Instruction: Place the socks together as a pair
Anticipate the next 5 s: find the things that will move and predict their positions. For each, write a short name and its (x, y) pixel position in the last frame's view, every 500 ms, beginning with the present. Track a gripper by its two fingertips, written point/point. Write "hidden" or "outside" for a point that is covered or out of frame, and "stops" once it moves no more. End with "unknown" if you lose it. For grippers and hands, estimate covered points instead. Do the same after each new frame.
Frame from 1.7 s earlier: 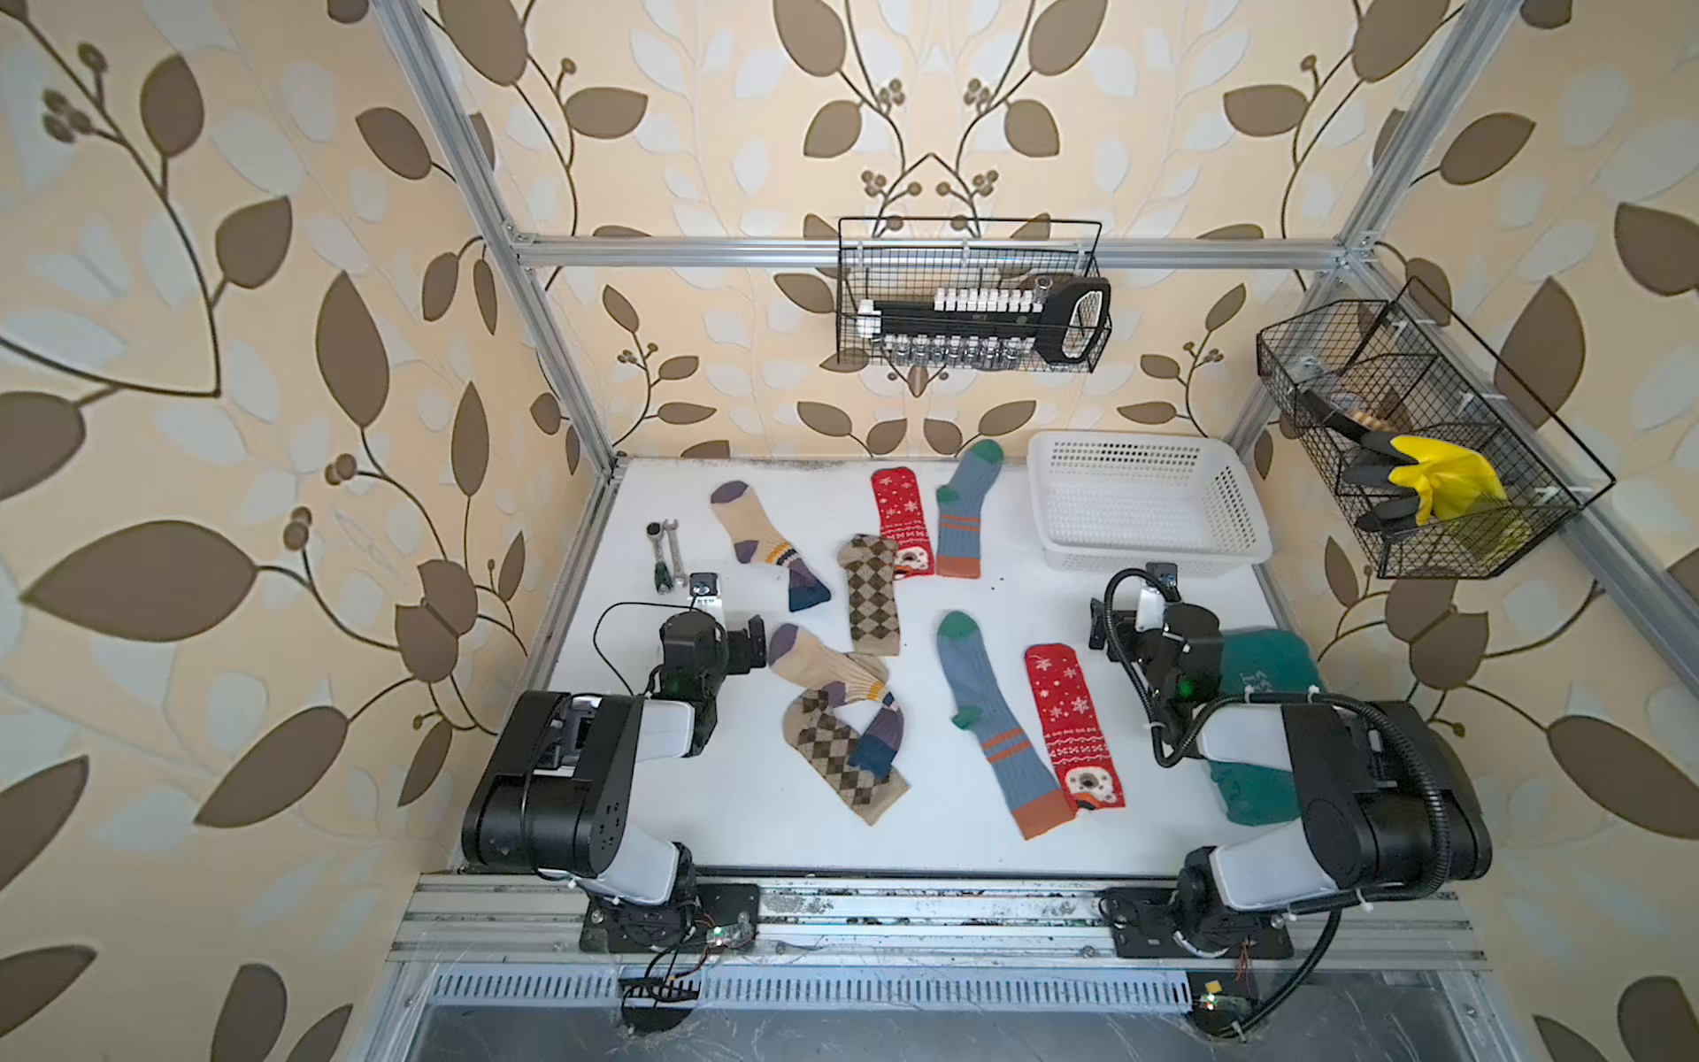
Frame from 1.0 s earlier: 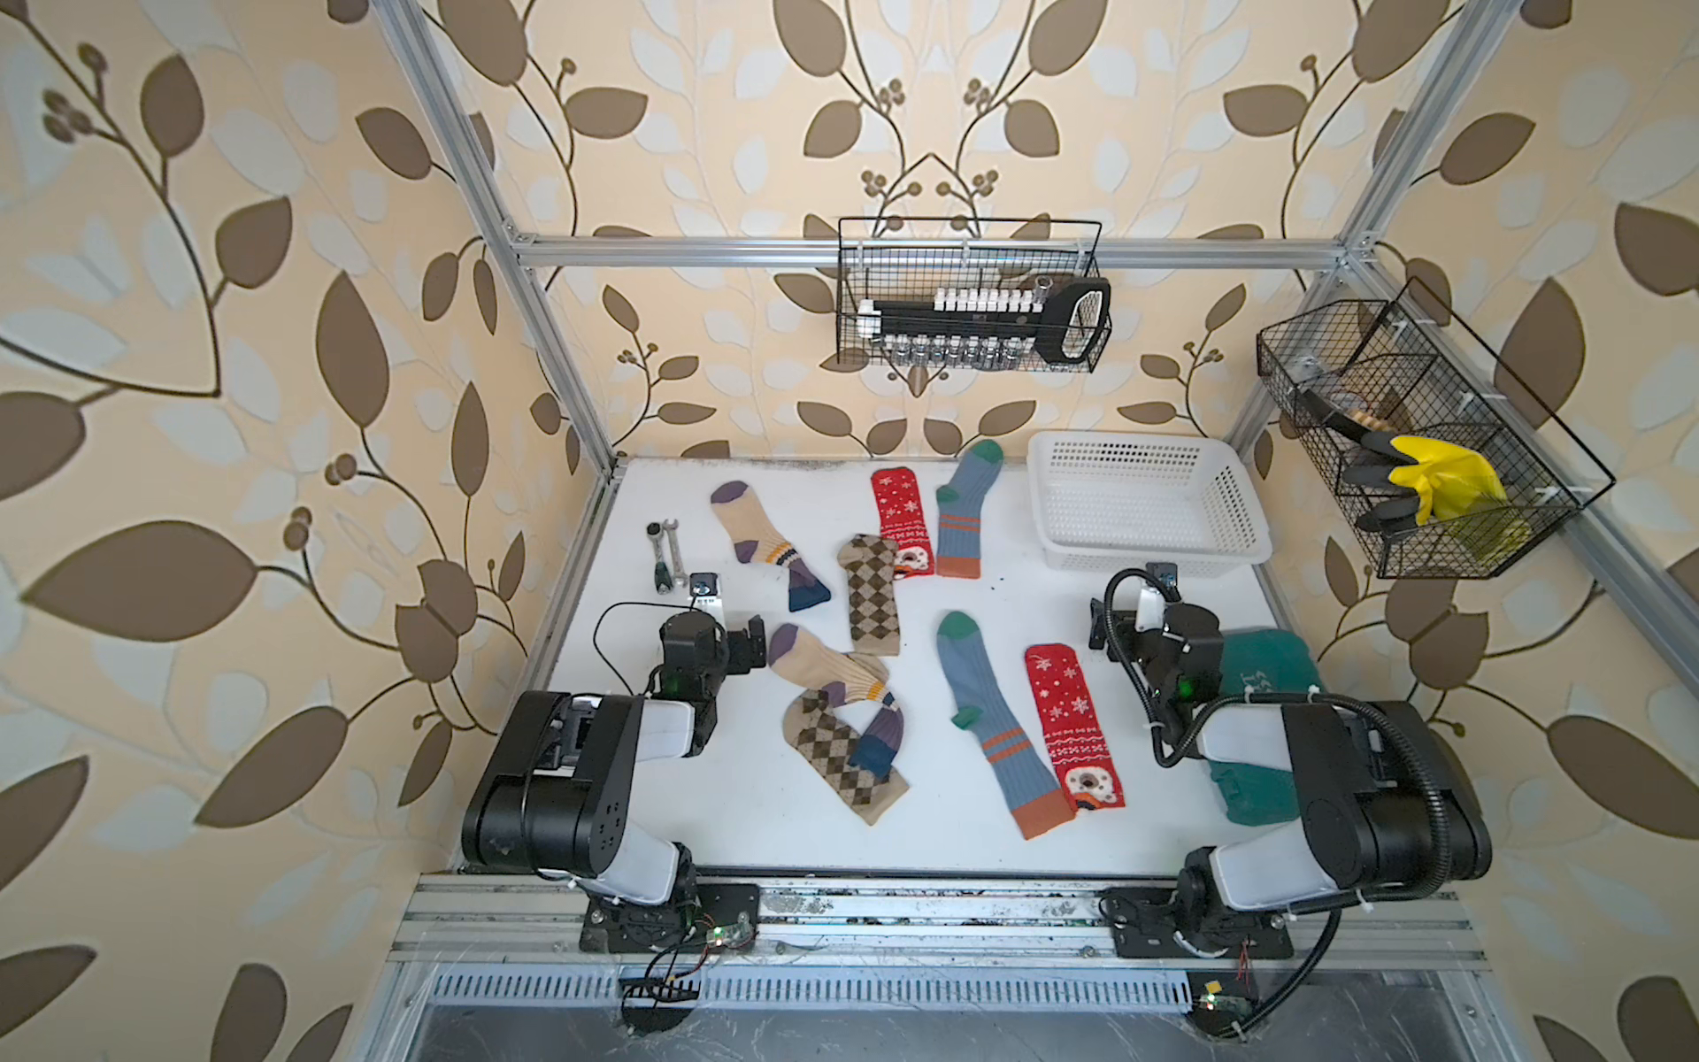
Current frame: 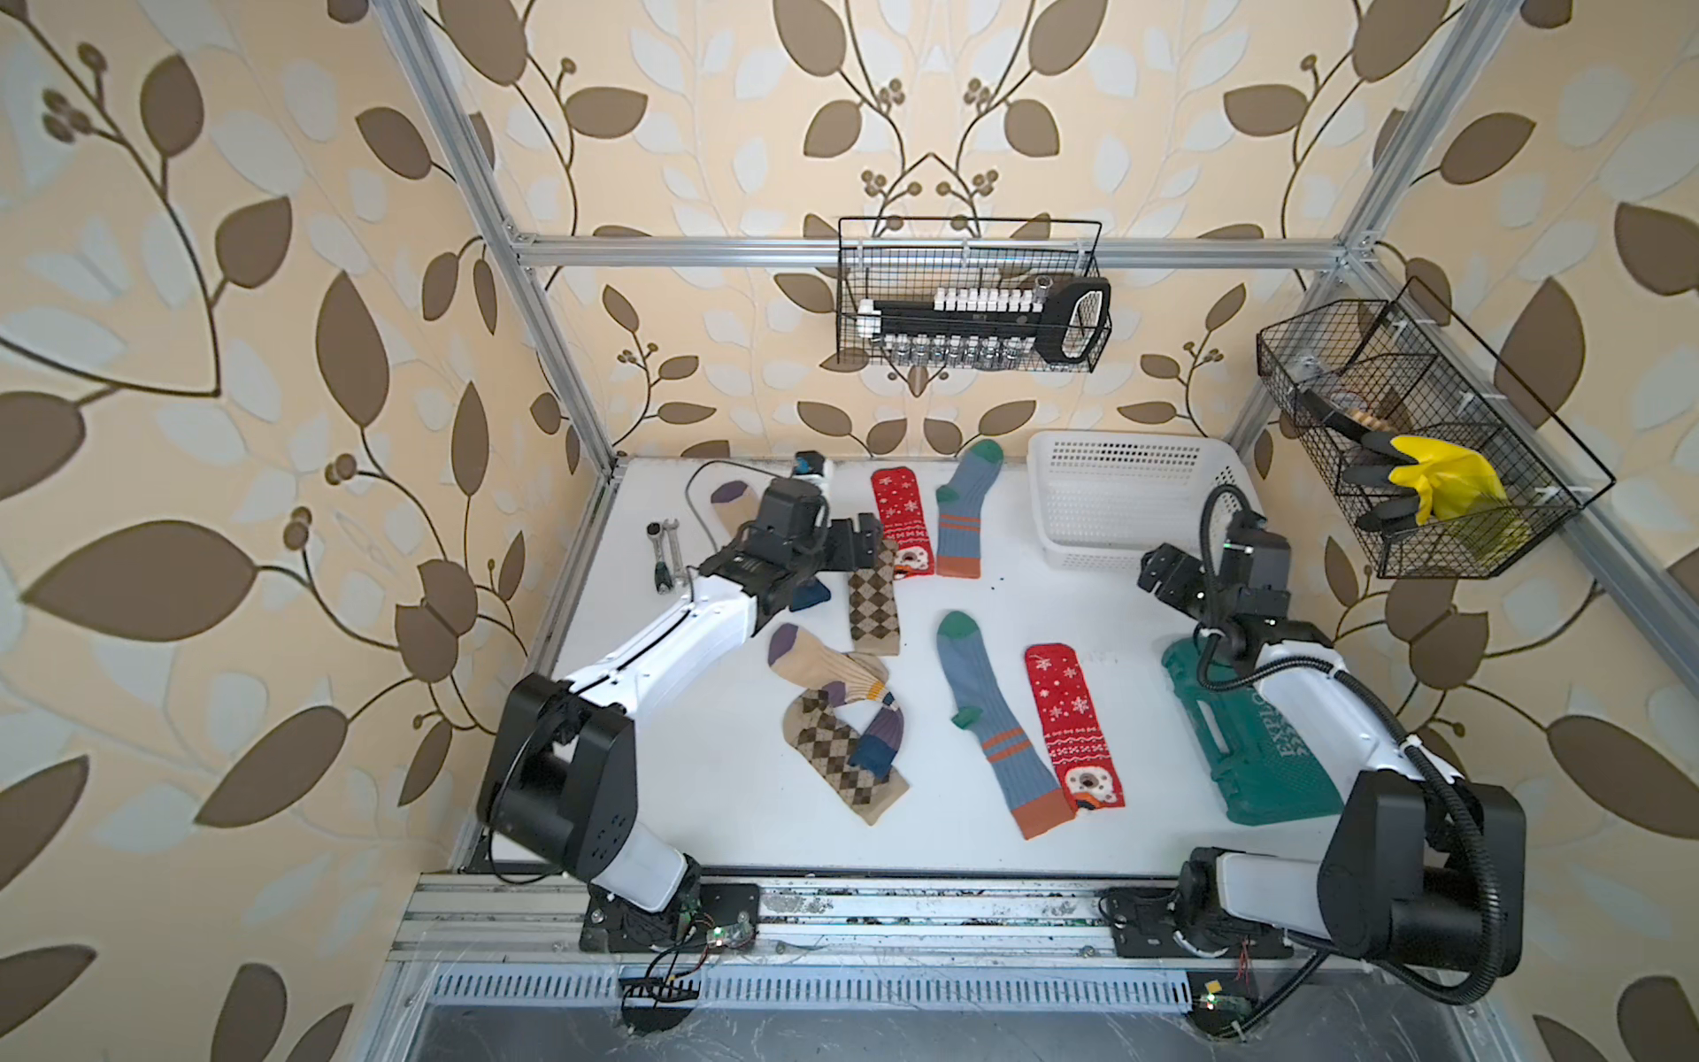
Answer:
blue sock with orange cuff: (966, 510) (966, 510) (966, 510) (966, 510) (966, 510) (966, 510) (962, 541) (953, 602) (944, 643) stops
blue sock with orange cuff: (998, 727) (998, 727) (998, 727) (998, 727) (998, 727) (998, 727) (998, 735) (992, 763) (982, 789) stops
white plastic basket: (1144, 499) (1144, 499) (1144, 499) (1144, 499) (1144, 499) (1144, 499) (1141, 500) (1113, 506) (1061, 512) (1042, 512) (1041, 512)
red Christmas sock: (903, 520) (903, 520) (902, 519) (901, 518) (904, 530) (907, 542) stops
robot's left gripper: (820, 530)/(880, 529) (912, 543)/(965, 547) (901, 553)/(948, 553) (903, 554)/(943, 550) (911, 581)/(956, 577) (954, 562)/(1000, 564) (938, 612)/(982, 612) (925, 695)/(972, 698) (865, 704)/(919, 707) (855, 623)/(909, 618) (866, 588)/(906, 581)
robot's right gripper: (1145, 559)/(1197, 587) (1200, 543)/(1233, 581) (1204, 555)/(1229, 592) (1181, 538)/(1209, 563) (1085, 491)/(1122, 500) (1057, 507)/(1093, 513) (1039, 508)/(1074, 514) (978, 510)/(1009, 510) (905, 525)/(931, 523) (1075, 499)/(1106, 508) (1105, 520)/(1139, 532)

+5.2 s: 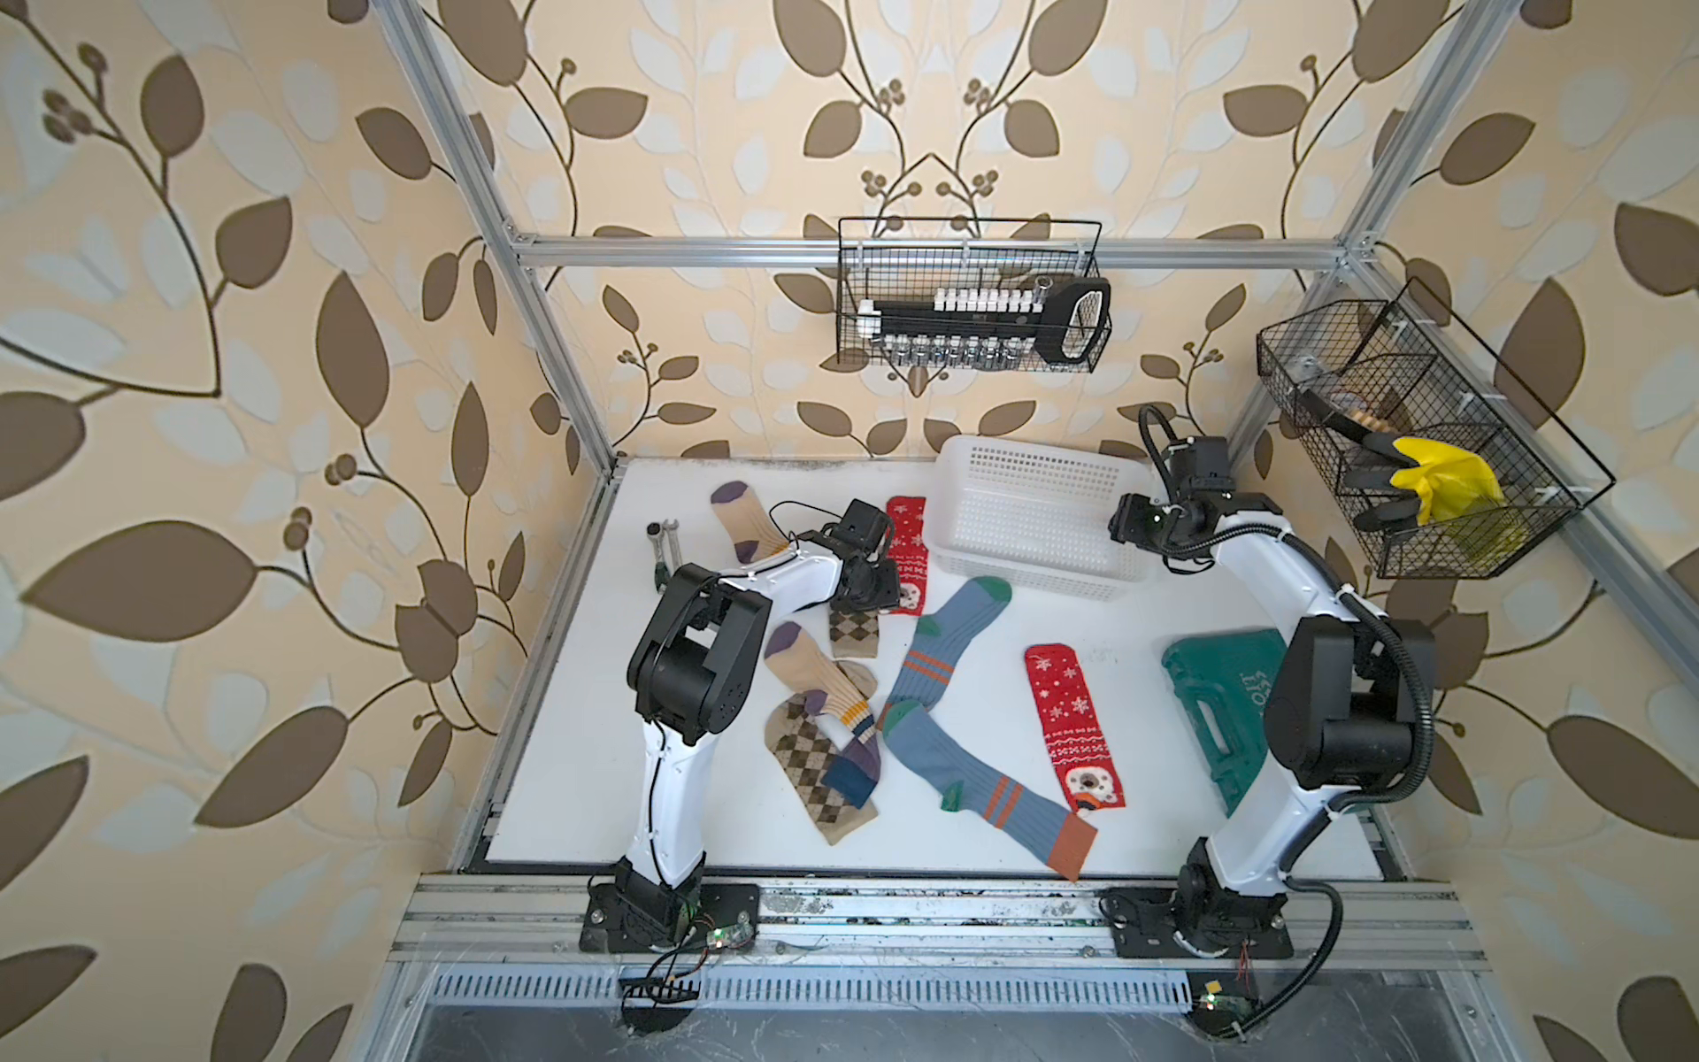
white plastic basket: (1041, 512) (1043, 512) (1035, 511) (1008, 502) (987, 496) (984, 496) (981, 495) (959, 500) (930, 510) stops
red Christmas sock: (905, 555) (903, 562) (903, 566) (890, 562) (879, 560) (878, 561) (877, 562) (863, 573) (844, 589) stops
brown argyle sock: (852, 595) (847, 614) (844, 623) (841, 629) (838, 631) (834, 629) (837, 627) (837, 629) (834, 632) (822, 630) (813, 629)
robot's left gripper: (871, 600)/(898, 596) (874, 626)/(875, 625) (831, 633)/(856, 628) (898, 584)/(924, 580) (898, 622)/(920, 618) (867, 620)/(898, 615) (831, 597)/(865, 593) (827, 599)/(862, 594) (827, 601)/(861, 596) (842, 621)/(886, 618) (861, 712)/(907, 715)
robot's right gripper: (1112, 524)/(1148, 535) (1120, 536)/(1159, 542) (1119, 541)/(1160, 547) (1104, 529)/(1121, 531) (1069, 514)/(1070, 514) (1051, 514)/(1086, 513) (1080, 531)/(1118, 540) (1059, 512)/(1066, 514) (1029, 513)/(1048, 515) (1032, 542)/(1064, 543) (1020, 675)/(1049, 676)

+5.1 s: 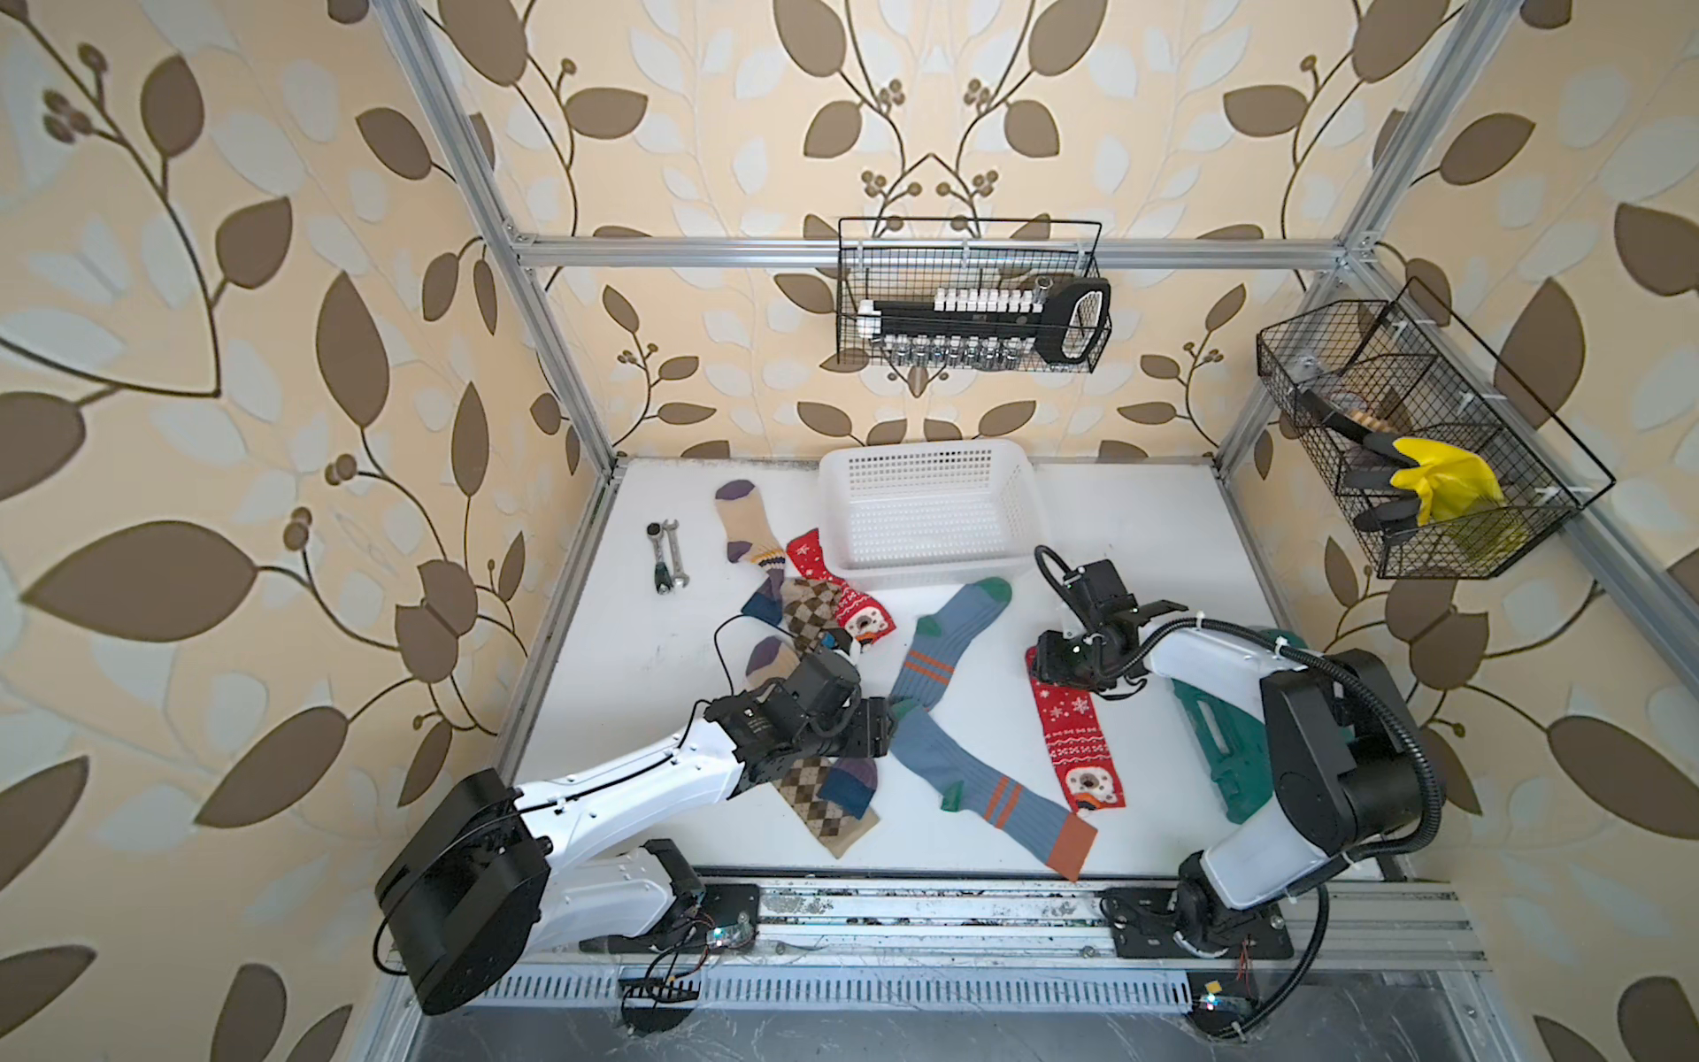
blue sock with orange cuff: (982, 789) (982, 789) (982, 789) (982, 789) (965, 787) (948, 786) (946, 778) (951, 767) stops
red Christmas sock: (1072, 725) (1096, 682) stops
brown argyle sock: (810, 781) (775, 781) (759, 763) (754, 757) (754, 757) (752, 755) (751, 754) (752, 754) (751, 753) (735, 751) (718, 753)
beige sock with purple toe: (815, 720) (791, 714) (773, 698) (765, 689) (765, 688) (765, 688) (765, 688) (765, 687) (764, 677) (754, 669) (728, 677)
robot's left gripper: (850, 722)/(894, 722) (779, 711)/(815, 689) (791, 662)/(834, 650) (853, 708)/(892, 707) (870, 709)/(872, 709) (820, 741)/(848, 740) (804, 761)/(854, 761) (809, 749)/(859, 748) (836, 697)/(884, 695) (793, 699)/(839, 688) (754, 679)/(801, 661)
robot's right gripper: (1033, 671)/(1061, 676) (1092, 623)/(1113, 635) (1031, 629)/(1060, 634) (1022, 726)/(1058, 727) (1025, 760)/(1067, 761) (1027, 790)/(1079, 790) (1039, 789)/(1043, 789) (1037, 744)/(1050, 741) (999, 674)/(1037, 668) (912, 732)/(948, 719) (922, 730)/(928, 728)

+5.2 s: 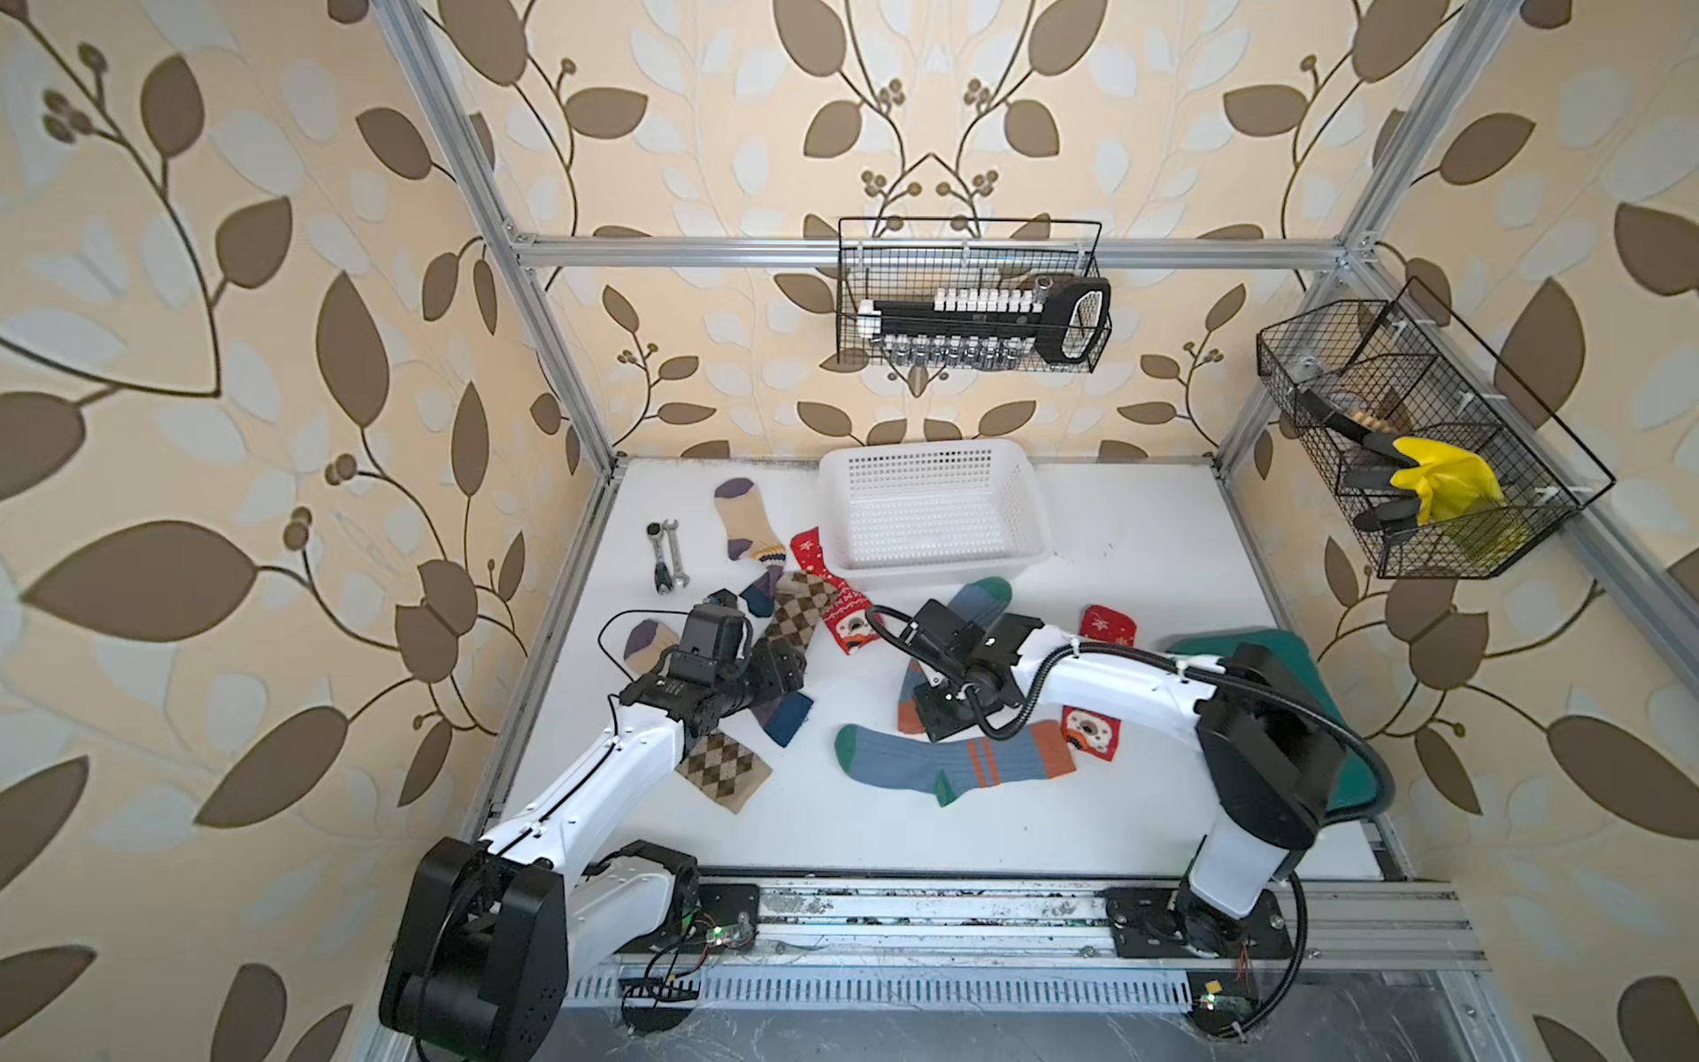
robot's left gripper: (756, 680)/(802, 662) (758, 679)/(805, 660) (756, 678)/(812, 655) (783, 667)/(838, 646) (862, 657)/(910, 651) (904, 662)/(920, 662) (909, 673)/(917, 673) (884, 675)/(885, 675) (841, 684)/(847, 683) (807, 689)/(848, 682) (813, 754)/(858, 751)
robot's right gripper: (936, 720)/(936, 720) (887, 652)/(887, 652) (977, 691)/(977, 691) (1031, 637)/(1051, 634) (1049, 620)/(1080, 622) (993, 637)/(1020, 634) (989, 641)/(1000, 640) (1001, 620)/(1008, 619) (1007, 672)/(1023, 672) (1016, 664)/(1036, 666) (1032, 735)/(1060, 738)

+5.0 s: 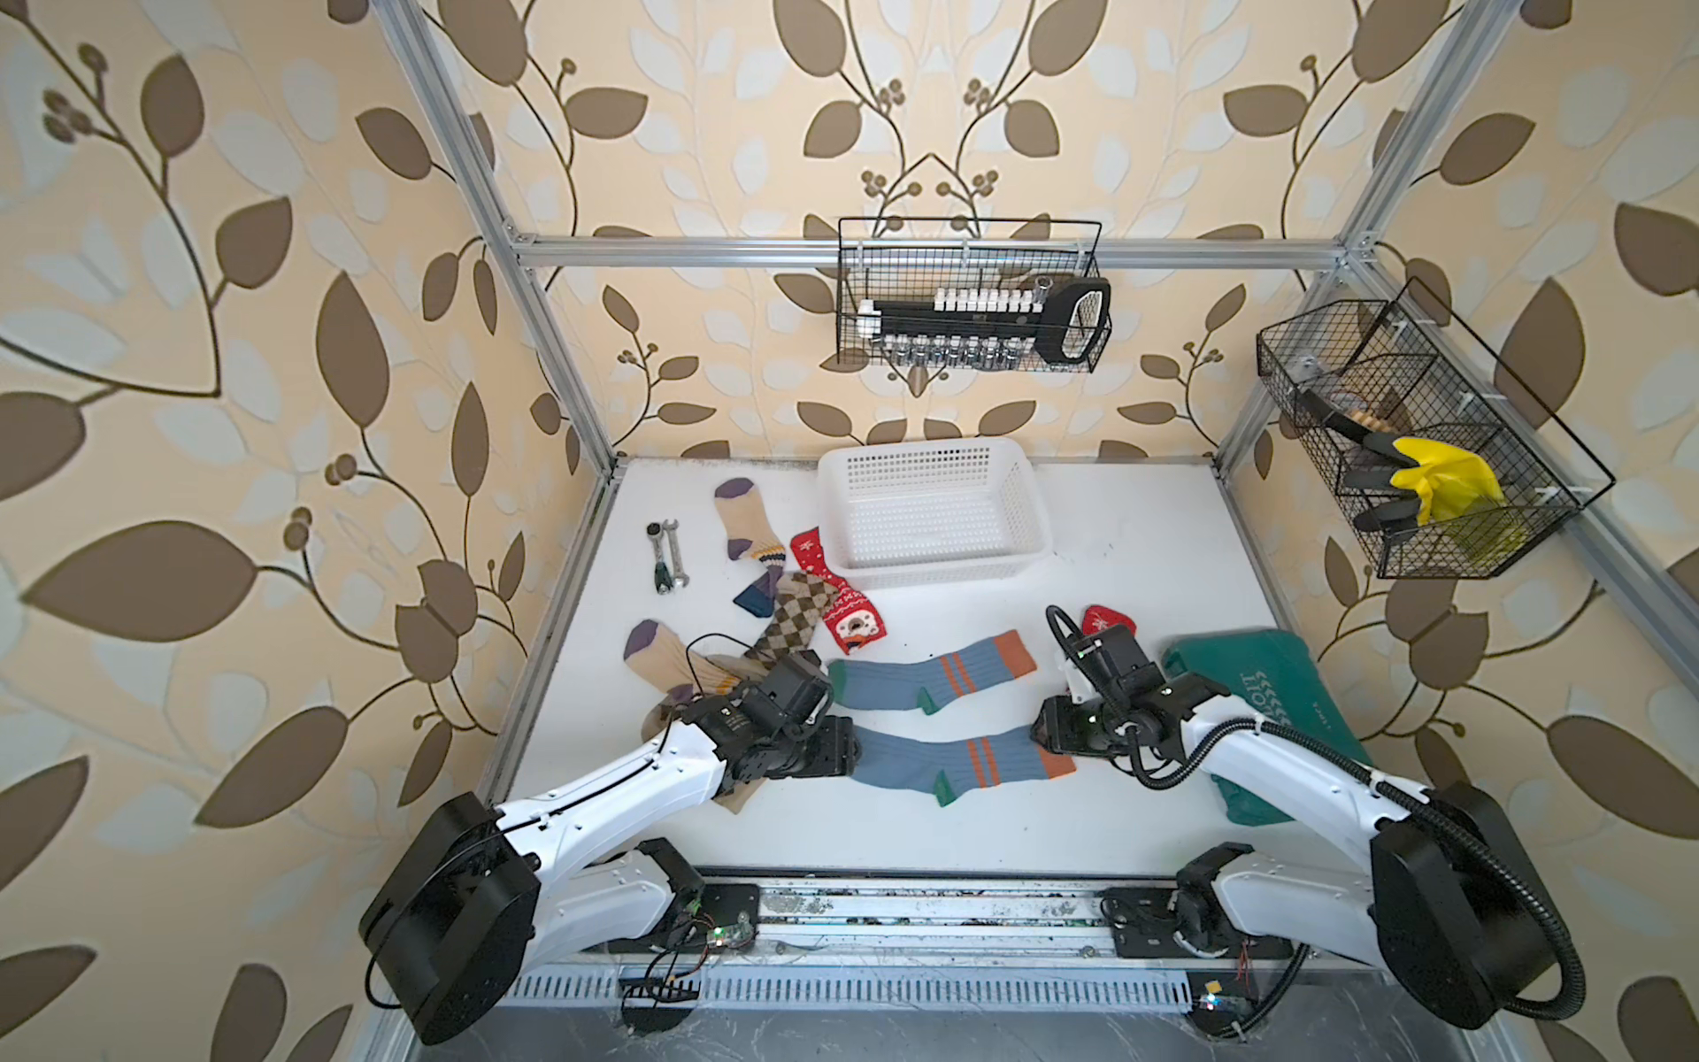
blue sock with orange cuff: (934, 677) (934, 677) (934, 677) (934, 677) (934, 677) (934, 677) (934, 677) (934, 677) (932, 677) (938, 641) (941, 558)
blue sock with orange cuff: (956, 762) (947, 761) (941, 737) (940, 689) (935, 669) (929, 674) (932, 674) (933, 674) (930, 674) (938, 640) (941, 558)
robot's left gripper: (813, 754)/(858, 751) (835, 763)/(841, 763) (835, 755)/(836, 755) (864, 678)/(865, 678) (836, 662)/(837, 662) (839, 678)/(842, 677) (824, 675)/(848, 672) (806, 687)/(839, 683) (834, 680)/(835, 680) (844, 643)/(845, 643) (883, 505)/(884, 505)
robot's right gripper: (1032, 735)/(1060, 738) (1040, 757)/(1054, 758) (1036, 730)/(1036, 730) (1038, 643)/(1038, 643) (1021, 636)/(1021, 636) (1015, 646)/(1017, 646) (1009, 647)/(1027, 646) (1020, 653)/(1046, 656) (1007, 653)/(1022, 655) (1021, 637)/(1022, 637) (1027, 492)/(1028, 493)

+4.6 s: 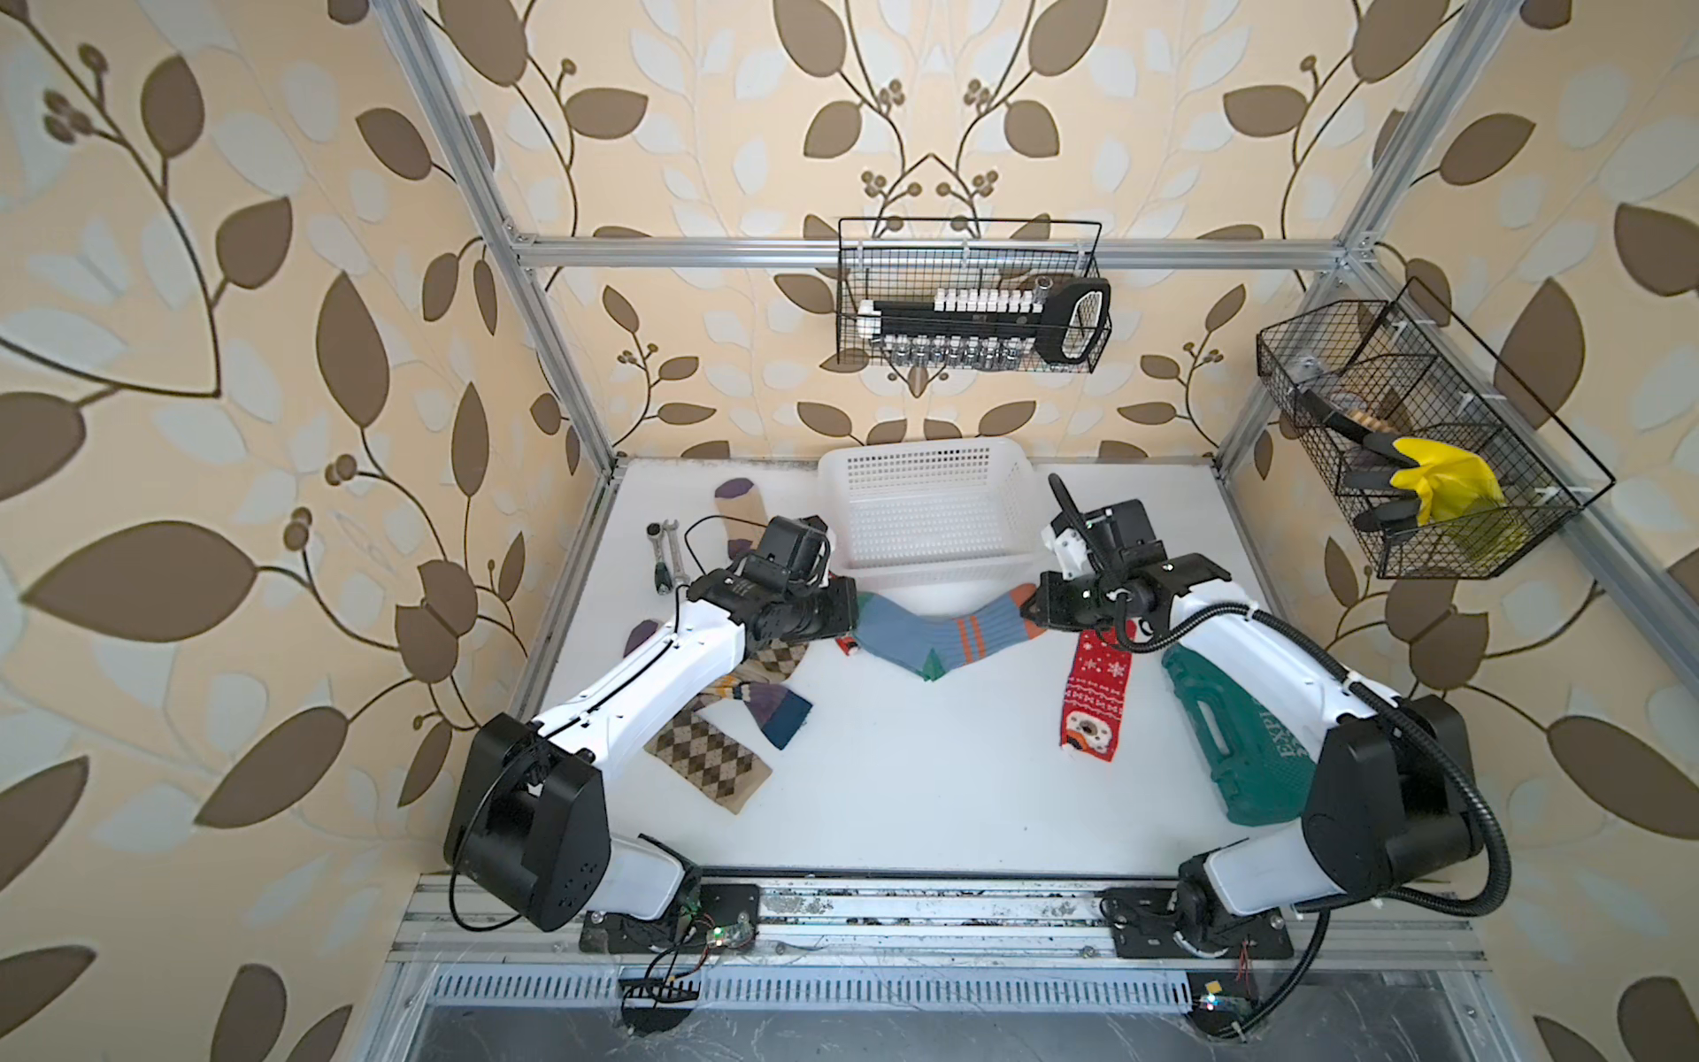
blue sock with orange cuff: (940, 632) (942, 540) (940, 505) (938, 515) stops
blue sock with orange cuff: (940, 632) (942, 540) (940, 505) stops
brown argyle sock: (709, 754) (709, 754) (709, 754) (709, 754) (709, 754) (709, 754) (709, 754) (714, 761) (724, 774) (733, 786) (735, 789)
beige sock with purple toe: (719, 680) (719, 680) (719, 680) (719, 680) (719, 680) (719, 680) (719, 680) (738, 684) (768, 692) (798, 699) (806, 701)
robot's left gripper: (853, 613)/(854, 613) (881, 493)/(883, 492) (851, 509)/(852, 508) (861, 501)/(862, 501) (851, 497)/(874, 490) (831, 489)/(865, 479) (824, 654)/(862, 649) (800, 681)/(841, 676) (784, 724)/(825, 717) (887, 724)/(925, 726) (834, 683)/(875, 678)
robot's right gripper: (1023, 611)/(1024, 611) (1027, 472)/(1028, 473) (1010, 495)/(1011, 496) (1011, 485)/(1012, 485) (1008, 479)/(1018, 482) (1024, 462)/(1046, 469) (1035, 640)/(1060, 641) (948, 695)/(970, 689) (878, 691)/(897, 684) (933, 670)/(951, 669) (902, 695)/(921, 692)

